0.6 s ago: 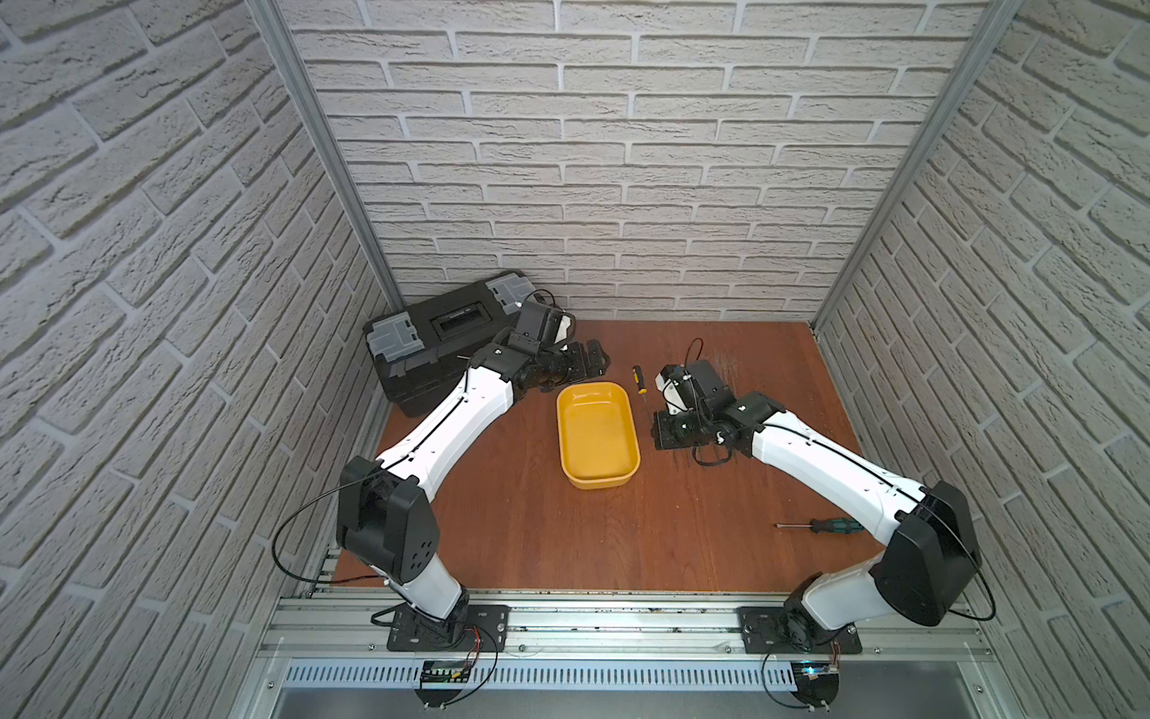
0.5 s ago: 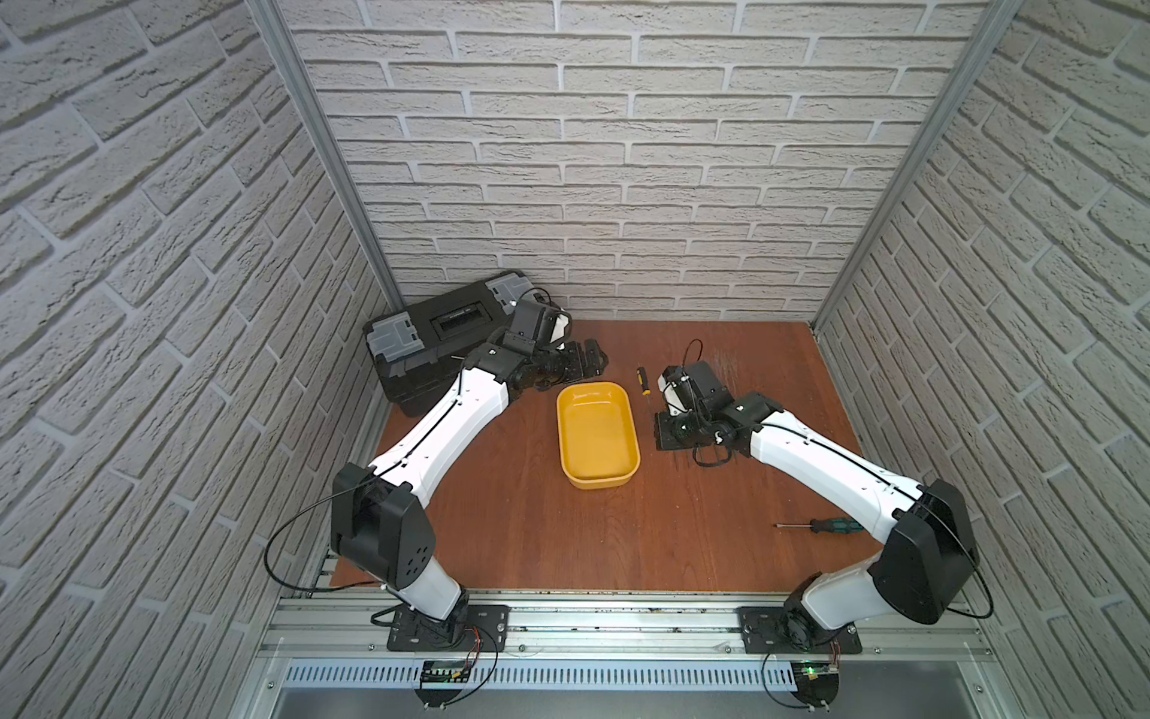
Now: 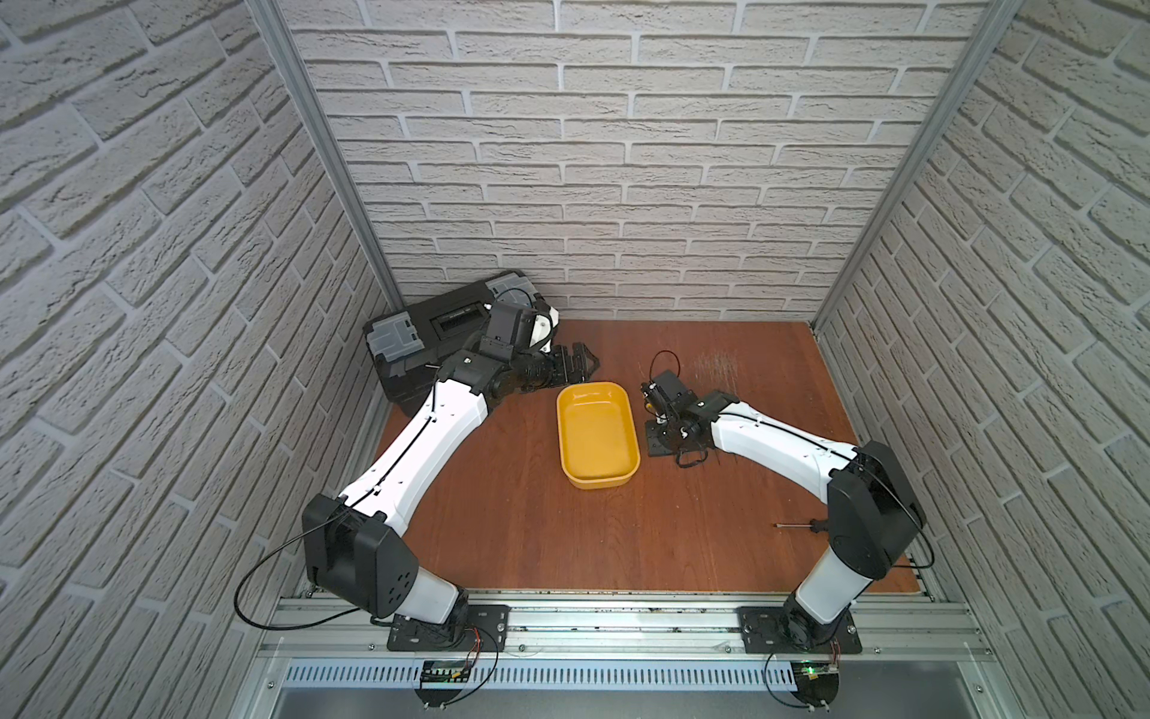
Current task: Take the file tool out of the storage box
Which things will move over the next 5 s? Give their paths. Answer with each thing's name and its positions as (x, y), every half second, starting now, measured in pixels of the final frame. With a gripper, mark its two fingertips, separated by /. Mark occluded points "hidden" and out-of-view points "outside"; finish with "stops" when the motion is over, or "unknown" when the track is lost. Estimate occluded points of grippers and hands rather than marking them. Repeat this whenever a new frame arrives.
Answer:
robot's left gripper: (559, 372)/(597, 363) (546, 369)/(585, 363) (542, 373)/(580, 366) (542, 376)/(580, 368) (543, 376)/(581, 368) (543, 376)/(581, 368) (531, 371)/(572, 365) (480, 388)/(525, 384) (443, 422)/(489, 415) (421, 440)/(466, 433) (440, 418)/(482, 418)
robot's right gripper: (657, 444)/(659, 444) (656, 450)/(658, 450) (655, 453)/(657, 453) (657, 456)/(658, 456) (660, 458)/(661, 458) (653, 457)/(668, 456) (670, 416)/(715, 412) (729, 414)/(774, 416) (730, 429)/(773, 427) (724, 419)/(765, 415) (724, 418)/(766, 415)

